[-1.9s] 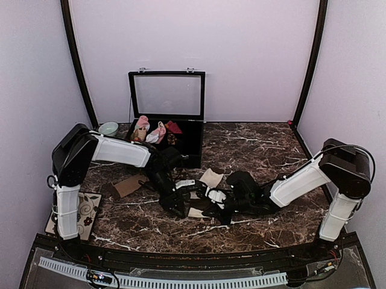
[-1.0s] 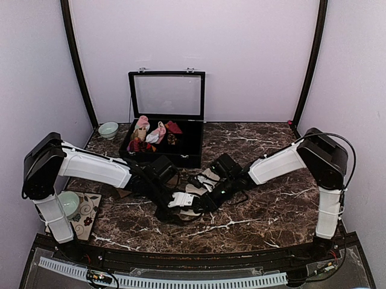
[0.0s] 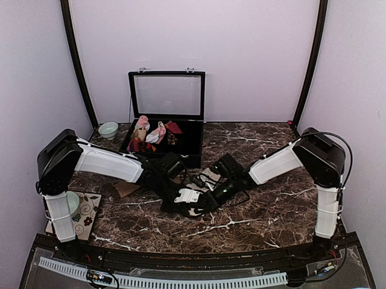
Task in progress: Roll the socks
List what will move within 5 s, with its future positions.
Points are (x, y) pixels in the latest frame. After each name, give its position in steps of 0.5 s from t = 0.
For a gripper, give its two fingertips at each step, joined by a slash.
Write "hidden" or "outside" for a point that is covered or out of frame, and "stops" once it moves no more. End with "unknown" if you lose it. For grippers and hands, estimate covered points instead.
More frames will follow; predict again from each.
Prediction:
cream and brown striped sock: (200, 193) (199, 194) (197, 197) (195, 198) (195, 199) (194, 199) (194, 198) (195, 198) (196, 197) stops
robot's left gripper: (188, 209)/(187, 213) (186, 211)/(184, 217) (184, 215)/(183, 219) (182, 218)/(182, 220) (183, 220)/(183, 221) (181, 220)/(181, 221) (180, 220)/(180, 221) (174, 209)/(171, 216) (166, 202)/(163, 214) (182, 207)/(179, 218) (184, 211)/(183, 212)
robot's right gripper: (197, 213)/(197, 213) (205, 215)/(207, 213) (213, 212)/(216, 206) (207, 215)/(210, 204) (195, 226)/(197, 214) (191, 229)/(191, 218) (188, 229)/(188, 222) (190, 219)/(190, 219) (194, 217)/(194, 217) stops

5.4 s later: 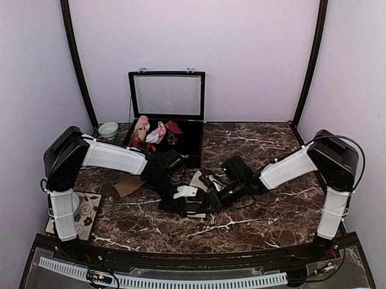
robot's left gripper: (185, 214)/(185, 215) (183, 213)/(183, 214) (182, 217)/(182, 217) (181, 218)/(181, 218) (177, 216)/(176, 218) (165, 197)/(163, 207) (171, 210)/(168, 219) (182, 213)/(181, 218) (181, 218)/(181, 219) (185, 216)/(185, 217) (183, 214)/(183, 214)
robot's right gripper: (199, 211)/(203, 210) (213, 223)/(217, 215) (191, 221)/(193, 209) (191, 223)/(191, 215) (191, 216)/(191, 216) (187, 216)/(187, 215) (187, 220)/(187, 220) (190, 220)/(190, 220) (191, 218)/(193, 218) (195, 219)/(209, 210) (225, 195)/(247, 186)

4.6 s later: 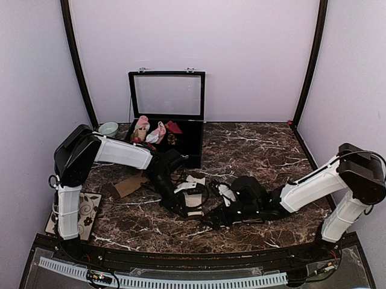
robot's left gripper: (185, 215)/(185, 216) (184, 214)/(184, 214) (184, 214)/(184, 214) (183, 213)/(183, 213) (183, 213)/(183, 214) (183, 213)/(183, 214) (182, 212)/(183, 212) (166, 197)/(166, 204) (178, 204)/(177, 212) stops
robot's right gripper: (201, 221)/(216, 209) (227, 195)/(248, 185) (209, 221)/(216, 203) (191, 226)/(191, 212) (192, 224)/(191, 212) (193, 220)/(192, 210) (192, 214)/(192, 213) (193, 212)/(193, 212) (189, 210)/(190, 210) stops

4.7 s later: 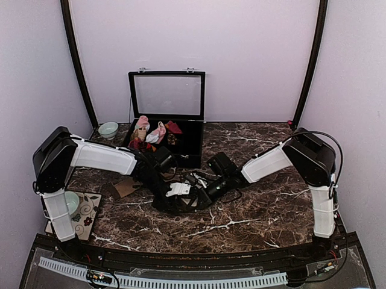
robot's left gripper: (180, 204)/(178, 214) (181, 201)/(178, 211) (182, 204)/(180, 210) (181, 206)/(181, 208) (181, 209)/(181, 210) (179, 218)/(179, 219) (180, 218)/(180, 219) (180, 218)/(179, 220) (167, 203)/(165, 212) (180, 204)/(177, 215) (187, 208)/(183, 217)
robot's right gripper: (190, 210)/(190, 210) (190, 210)/(190, 210) (190, 210)/(190, 210) (191, 209)/(193, 208) (212, 215)/(216, 210) (193, 223)/(195, 211) (187, 225)/(187, 215) (187, 221)/(188, 218) (192, 217)/(193, 216) (193, 214)/(194, 214) (194, 213)/(195, 213)

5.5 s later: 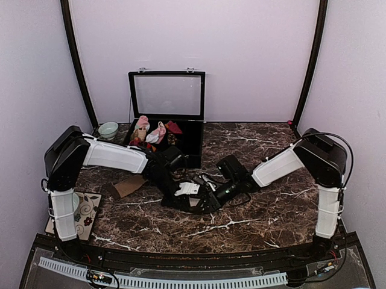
cream and brown striped sock: (194, 198) (192, 200) (190, 203) (190, 204) (190, 204) (190, 203) (190, 203) (190, 203) (191, 203) (197, 203) (194, 207)
robot's left gripper: (188, 208)/(187, 211) (185, 213)/(184, 214) (182, 218)/(182, 218) (185, 217)/(185, 218) (185, 217)/(185, 218) (185, 216)/(186, 218) (173, 199)/(172, 207) (184, 201)/(182, 211) (186, 211)/(185, 213) (193, 214)/(193, 215) (184, 217)/(184, 218)
robot's right gripper: (196, 213)/(198, 211) (213, 213)/(218, 208) (226, 177)/(246, 165) (209, 229)/(212, 207) (191, 228)/(190, 215) (190, 221)/(190, 215) (192, 215)/(192, 215) (192, 214)/(192, 213) (193, 213)/(193, 213) (201, 216)/(209, 204) (222, 203)/(238, 188)

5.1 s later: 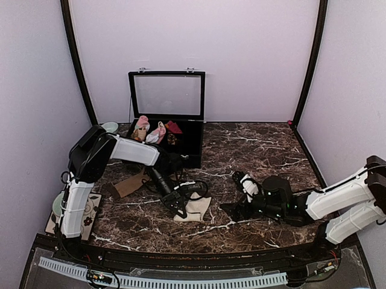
cream and brown striped sock: (193, 208) (194, 208) (194, 208) (196, 208) (201, 206) (203, 206) (204, 206) stops
robot's left gripper: (184, 217)/(184, 217) (185, 216)/(185, 217) (185, 216)/(186, 217) (174, 210)/(175, 214) (182, 202)/(180, 210) (190, 203)/(187, 213) (194, 202)/(191, 209) (196, 206)/(192, 215) (200, 206)/(195, 220) (200, 212)/(200, 213) (199, 211)/(199, 213)
robot's right gripper: (220, 206)/(235, 188) (199, 232)/(200, 212) (190, 222)/(190, 214) (194, 218)/(195, 216) (201, 214)/(202, 213) (203, 212)/(203, 211) (204, 212)/(204, 211) (204, 211)/(205, 211) (205, 211)/(205, 211) (207, 213)/(208, 211) (217, 208)/(219, 207)

